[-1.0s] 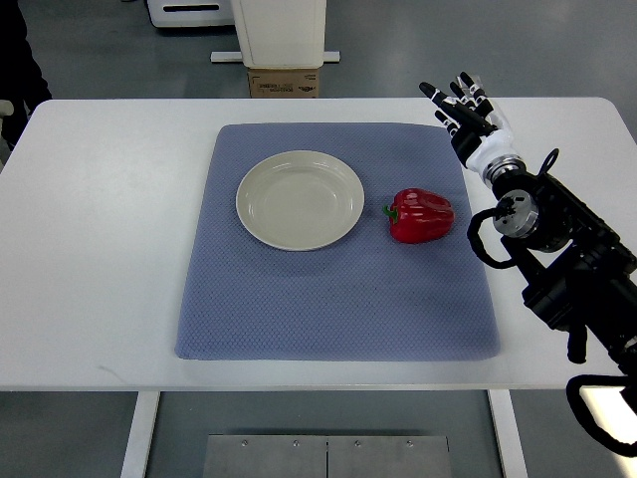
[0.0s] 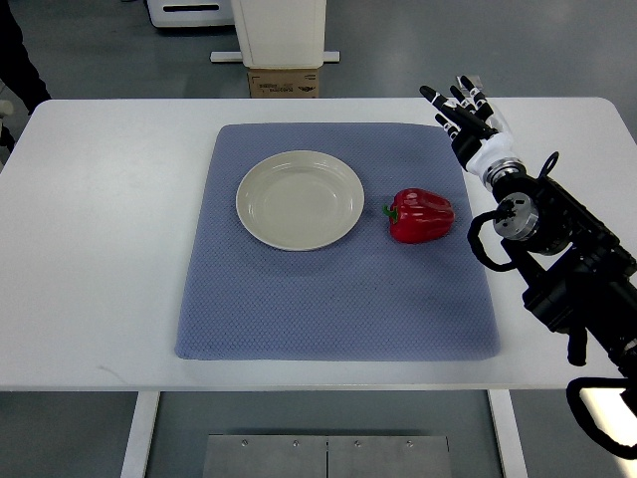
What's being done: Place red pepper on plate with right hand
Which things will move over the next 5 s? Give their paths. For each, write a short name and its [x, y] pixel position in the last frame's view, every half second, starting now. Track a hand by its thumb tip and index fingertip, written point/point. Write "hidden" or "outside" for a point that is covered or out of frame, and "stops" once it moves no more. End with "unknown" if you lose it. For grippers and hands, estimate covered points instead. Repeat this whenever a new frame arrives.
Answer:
right robot hand: [421, 89]/[463, 77] [421, 87]/[463, 74] [421, 86]/[462, 72] [417, 95]/[455, 72] [404, 107]/[438, 62] [399, 142]/[413, 73] [402, 190]/[388, 108] [413, 229]/[381, 151] [425, 238]/[392, 165] [416, 243]/[384, 179] [410, 241]/[386, 193]

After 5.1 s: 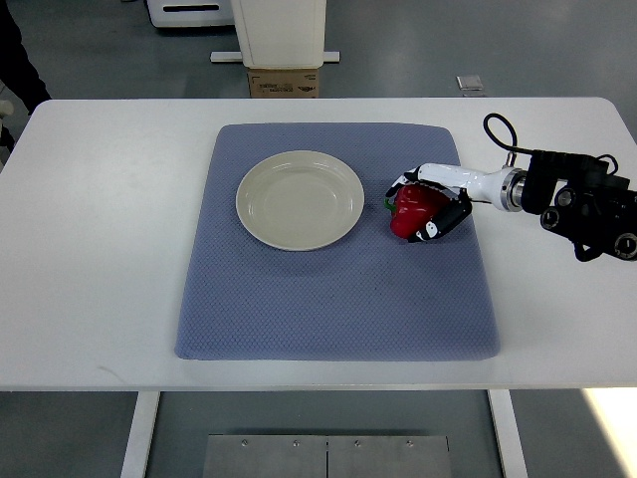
red bell pepper: [420, 211] [400, 168] [366, 162] [329, 165] [309, 177] [313, 193] stops
right robot hand: [409, 240]/[387, 196] [388, 198]/[366, 152] [355, 192]/[333, 146] [318, 196]/[296, 149] [297, 207]/[276, 161] [301, 221]/[281, 176] [299, 212]/[283, 159] [290, 187]/[278, 116] [282, 162]/[274, 73] [331, 122]/[356, 57] [384, 90]/[427, 52]

